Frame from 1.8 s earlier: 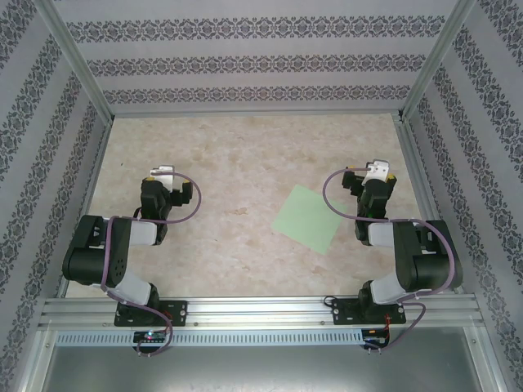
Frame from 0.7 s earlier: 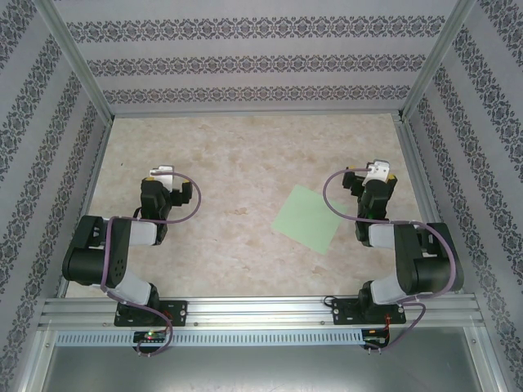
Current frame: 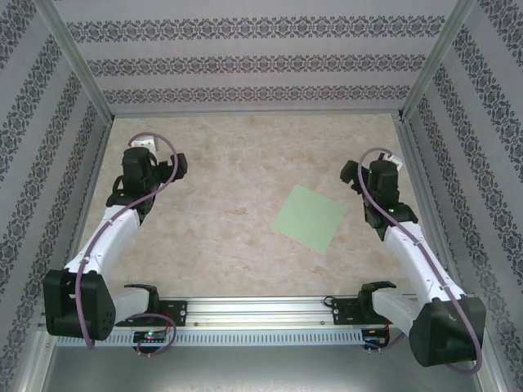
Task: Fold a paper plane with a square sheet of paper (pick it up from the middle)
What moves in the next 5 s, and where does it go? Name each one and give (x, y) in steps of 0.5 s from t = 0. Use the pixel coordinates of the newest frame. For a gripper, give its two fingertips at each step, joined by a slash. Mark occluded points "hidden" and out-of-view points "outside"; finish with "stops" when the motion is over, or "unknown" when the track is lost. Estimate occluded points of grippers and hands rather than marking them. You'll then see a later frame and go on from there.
light green square paper: (309, 219) (309, 219) (291, 213) (273, 207) (266, 205) (266, 205) (266, 205) (265, 205) (265, 206) (268, 212) (272, 221)
robot's left gripper: (150, 164)/(179, 158) (159, 177)/(186, 169) (163, 179)/(189, 172) (163, 179)/(190, 172) (158, 183)/(185, 173) (158, 185)/(185, 175) (158, 186)/(185, 176) stops
robot's right gripper: (351, 166)/(376, 181) (307, 200)/(331, 213) (295, 199)/(320, 210) (261, 195)/(284, 196) (251, 190)/(278, 192) (255, 199)/(282, 203) (252, 201)/(278, 204) (253, 202)/(278, 205) (255, 202)/(277, 205) (258, 204)/(277, 205) (266, 226)/(291, 218)

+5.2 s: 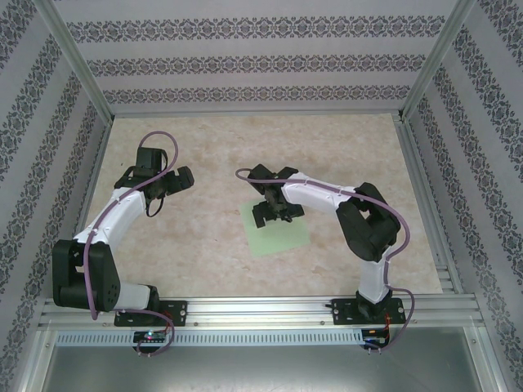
light green square paper: (274, 225) (274, 225) (274, 225) (268, 221) (262, 217) (256, 214) (259, 214) (263, 215) stops
robot's left gripper: (161, 189)/(187, 179) (163, 189)/(189, 178) (163, 188)/(189, 178) (163, 189)/(189, 178) (171, 190)/(196, 179) (181, 194)/(206, 184) (182, 194)/(206, 184) (201, 195)/(220, 187) (232, 207)/(241, 203) (244, 205)/(247, 204) (245, 205)/(247, 205)
robot's right gripper: (264, 223)/(291, 216) (262, 228)/(289, 222) (262, 229)/(286, 224) (267, 227)/(283, 224) (242, 212)/(247, 214) (250, 214)/(259, 217) (258, 214)/(275, 216) (261, 215)/(276, 216) stops

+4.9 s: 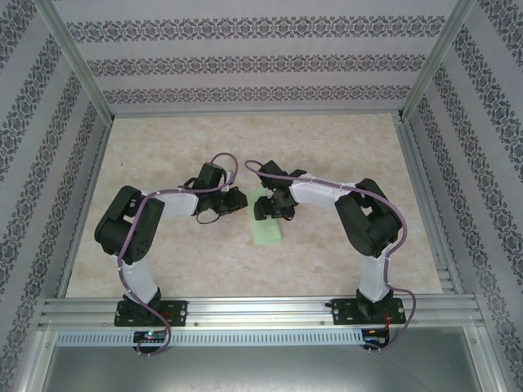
robot's right gripper: (261, 218)/(278, 217) (261, 218)/(278, 217) (261, 219)/(278, 217) (262, 219)/(278, 218) (261, 219)/(278, 218) (261, 218)/(278, 217) (268, 212)/(287, 214) (266, 205)/(267, 205) (257, 206)/(258, 206) (260, 211)/(262, 211) (271, 214)/(273, 215)

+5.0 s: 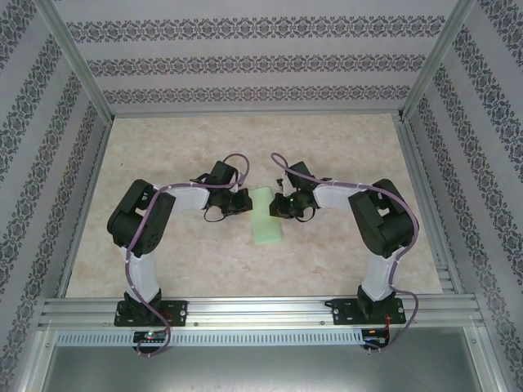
robot's right gripper: (271, 214)/(272, 215) (277, 208)/(279, 209) (260, 204)/(261, 204) (280, 204)/(280, 205) (260, 200)/(260, 200) (269, 197)/(269, 197) (268, 188)/(268, 188) (266, 191)/(266, 191) (277, 182)/(277, 182) (269, 211)/(269, 211) (272, 219)/(272, 219)

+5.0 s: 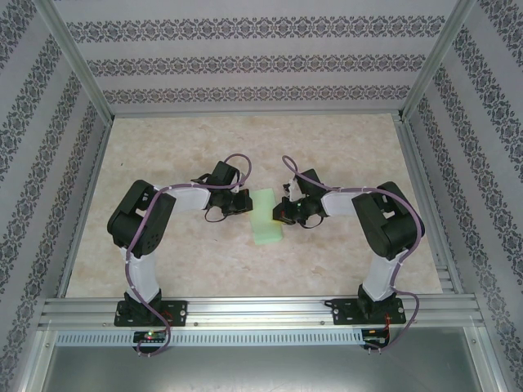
robot's left gripper: (249, 213)/(249, 213) (249, 213)/(249, 213) (249, 213)/(249, 213) (249, 213)/(249, 213) (250, 209)/(250, 209) (241, 205)/(246, 204) (222, 212)/(231, 210) (213, 221)/(225, 217) (236, 229)/(243, 227) (250, 232)/(256, 231) (264, 232)/(264, 232)
robot's right gripper: (272, 220)/(272, 220) (276, 227)/(276, 227) (266, 224)/(266, 224) (277, 239)/(277, 239) (281, 231)/(281, 231) (271, 230)/(271, 230) (265, 242)/(265, 242) (249, 214)/(249, 214) (268, 208)/(268, 208) (280, 209)/(280, 209) (278, 214)/(278, 214)

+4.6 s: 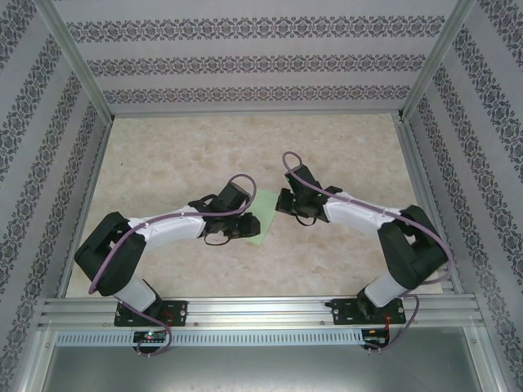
robot's left gripper: (252, 232)/(258, 231) (264, 231)/(265, 231) (265, 230)/(265, 230) (263, 233)/(263, 233) (262, 234)/(262, 234) (262, 233)/(262, 233) (263, 228)/(264, 228) (262, 231)/(262, 231) stops
robot's right gripper: (280, 205)/(280, 205) (275, 214)/(275, 214) (268, 218)/(268, 218) (266, 220)/(266, 220) (269, 215)/(269, 215) (272, 208)/(272, 208) (270, 209)/(270, 209) (266, 214)/(266, 214) (268, 212)/(268, 212) (265, 217)/(265, 217) (264, 217)/(264, 217)

